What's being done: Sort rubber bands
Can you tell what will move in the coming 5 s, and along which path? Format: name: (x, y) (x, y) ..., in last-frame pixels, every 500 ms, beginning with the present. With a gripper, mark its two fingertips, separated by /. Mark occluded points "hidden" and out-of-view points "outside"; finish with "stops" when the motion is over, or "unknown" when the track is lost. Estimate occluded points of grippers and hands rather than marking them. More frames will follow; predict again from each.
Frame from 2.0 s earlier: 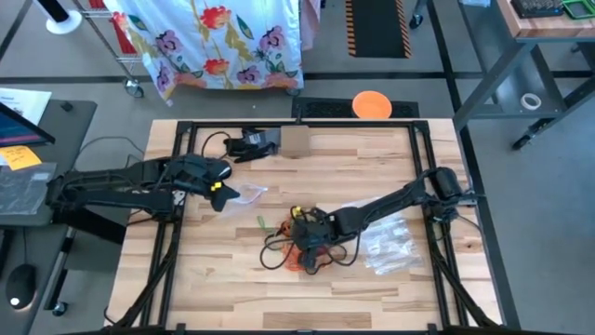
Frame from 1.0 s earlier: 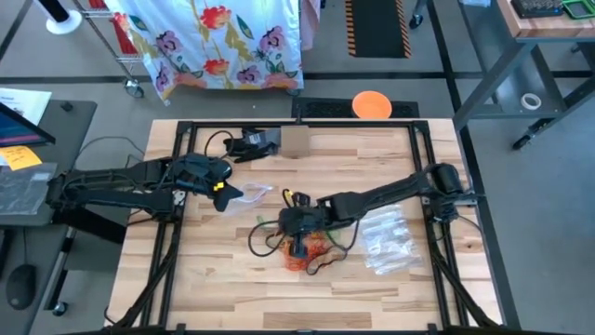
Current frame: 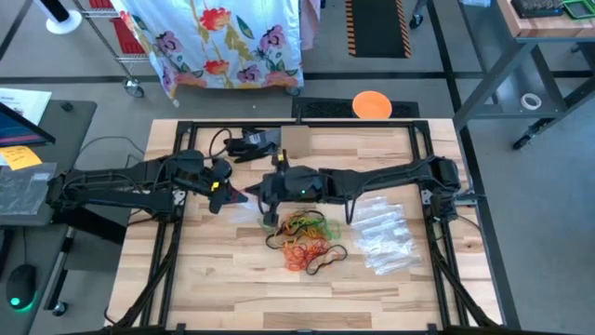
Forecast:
red rubber band: (240, 197) (259, 209) (262, 212) (261, 208) (268, 207) (264, 213) (261, 209) (254, 214) stops
robot's right gripper: (246, 193)/(246, 193) (261, 195)/(261, 195) (263, 197)/(263, 196) (264, 203)/(266, 192) (282, 190)/(284, 181) (284, 201)/(286, 192) (302, 238)/(303, 230) (303, 238)/(306, 231) (307, 238)/(309, 235) (305, 227)/(305, 227) (309, 235)/(309, 235)

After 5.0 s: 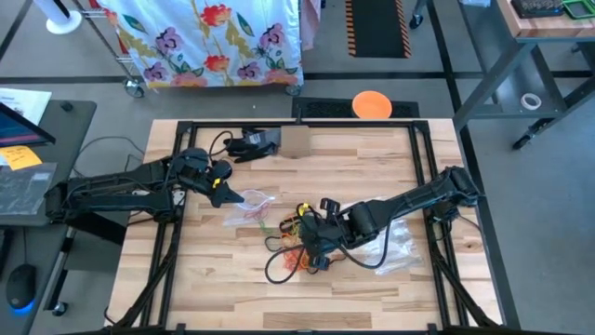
robot's right gripper: (309, 235)/(309, 235) (309, 236)/(309, 234) (302, 236)/(302, 234) (307, 239)/(307, 239) (300, 228)/(300, 228) (310, 231)/(312, 219) (312, 227)/(312, 226) (305, 231)/(305, 230) (298, 235)/(300, 225) (296, 254)/(297, 242) (291, 255)/(291, 246)

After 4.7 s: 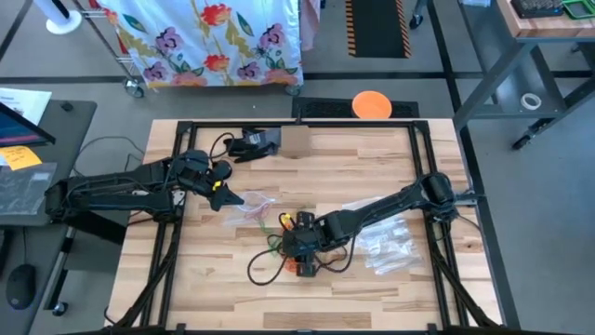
robot's right gripper: (294, 254)/(294, 244) (292, 254)/(291, 246) (292, 253)/(291, 248) (290, 245)/(290, 245) (295, 227)/(295, 227) (307, 210)/(307, 210) (308, 205)/(308, 205) (320, 193)/(322, 186) (327, 198)/(329, 190) (330, 195)/(334, 190) (332, 191)/(336, 186)

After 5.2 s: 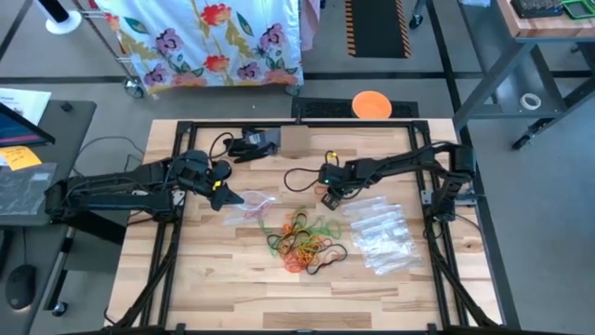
clear plastic zip bag: (250, 208) (250, 208) (250, 208) (252, 207) (251, 217) stops
red rubber band: (322, 191) hidden (301, 196) (263, 197) (245, 203) (254, 212) (258, 206) stops
robot's right gripper: (333, 191)/(336, 186) (337, 193)/(337, 193) (303, 188)/(303, 188) (265, 187)/(265, 187) (247, 196)/(247, 196) (262, 203)/(262, 203) (261, 192)/(261, 192) (265, 192)/(265, 192) (257, 206)/(257, 206) stops

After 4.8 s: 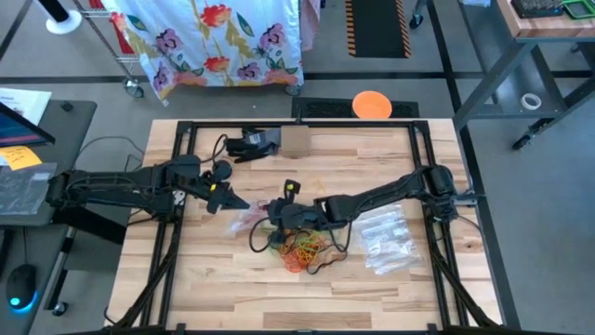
clear plastic zip bag: (250, 218) (253, 215) (253, 217) (244, 237) (238, 250) (245, 240) (258, 221) (258, 218) (258, 214) stops
red rubber band: (255, 220) (260, 218) (260, 220) (251, 243) (244, 259) (253, 248) (270, 227) (268, 224) (266, 221) stops
red rubber band: (258, 209) (261, 208) (261, 210) (253, 229) (248, 240) (253, 228) (265, 208) (263, 206) stops
robot's left gripper: (249, 207)/(249, 207) (252, 208)/(252, 208) (251, 209)/(251, 209) (242, 227)/(242, 227) (226, 237)/(226, 237) (237, 219)/(237, 219) (252, 207)/(252, 207) (251, 210)/(251, 210) (251, 211)/(251, 211) (250, 201)/(250, 201) (246, 208)/(246, 208)
robot's right gripper: (264, 207)/(264, 207) (268, 202)/(269, 197) (266, 210)/(267, 204) (287, 210)/(290, 204) (282, 225)/(284, 219) (284, 224)/(286, 218) (295, 221)/(297, 215) (276, 225)/(276, 222) (280, 221)/(281, 218) (286, 219)/(286, 216) (303, 225)/(304, 222)

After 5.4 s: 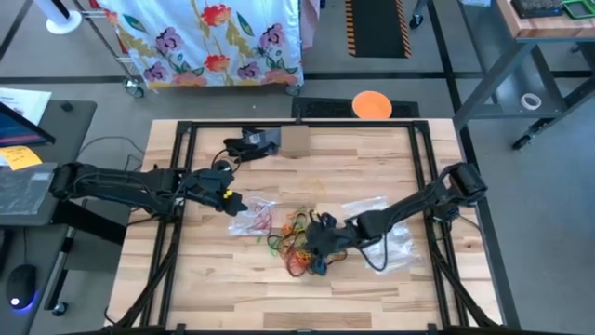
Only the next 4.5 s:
robot's right gripper: (303, 250)/(304, 247) (299, 259)/(300, 256) (297, 253)/(298, 250) (296, 264)/(297, 261) (303, 262)/(304, 259) (307, 265)/(307, 262) (307, 269)/(307, 266) (307, 265)/(307, 264) (310, 266)/(310, 266) (303, 239)/(303, 239)

